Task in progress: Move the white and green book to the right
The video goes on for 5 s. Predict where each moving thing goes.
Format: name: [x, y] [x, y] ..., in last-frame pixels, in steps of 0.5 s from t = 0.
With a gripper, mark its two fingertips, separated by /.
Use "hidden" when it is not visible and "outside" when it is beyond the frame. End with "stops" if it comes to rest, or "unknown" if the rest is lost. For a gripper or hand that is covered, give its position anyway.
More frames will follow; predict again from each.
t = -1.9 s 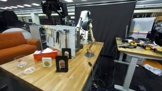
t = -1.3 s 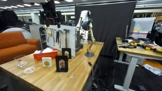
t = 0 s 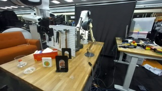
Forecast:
gripper: [50, 41]/[43, 39] [47, 45]/[41, 43] [46, 46]/[40, 43] [40, 52]/[36, 48] [41, 55]/[38, 51] [41, 55]/[38, 51] [41, 57]/[40, 53] [43, 59]/[46, 54] [43, 62]/[47, 58] [45, 64]/[48, 60] [46, 63]/[46, 62]

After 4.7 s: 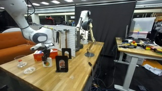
white and green book: [47, 62] [47, 62] [49, 59] [52, 55] [53, 52] [56, 51] [59, 53] [61, 55] [63, 56] [63, 57] [64, 57]
gripper: [45, 64]/[47, 61] [46, 62]/[46, 62] [47, 59]/[48, 59] [52, 55]/[52, 54] [52, 52]/[52, 51] [54, 51]/[54, 51] [57, 54]/[57, 54] [60, 57]/[60, 56] [61, 57]/[61, 57] [61, 59]/[62, 59] [63, 59]/[63, 58]

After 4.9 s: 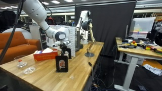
gripper: [63, 59]/[63, 58] [63, 59]/[63, 58] [63, 59]/[63, 58] [63, 59]/[63, 58] [63, 59]/[63, 59] [63, 60]/[63, 59] [61, 63]/[62, 61] [60, 64]/[63, 60] [61, 63]/[63, 59] [62, 60]/[64, 56] [62, 60]/[64, 56]

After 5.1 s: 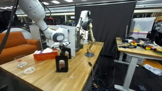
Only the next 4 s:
gripper: [62, 60]/[64, 57] [62, 60]/[63, 58] [62, 59]/[62, 59] [62, 59]/[62, 59] [62, 60]/[62, 59] [61, 61]/[63, 58] [61, 61]/[63, 57] [62, 58]/[63, 54] [61, 54]/[62, 49]

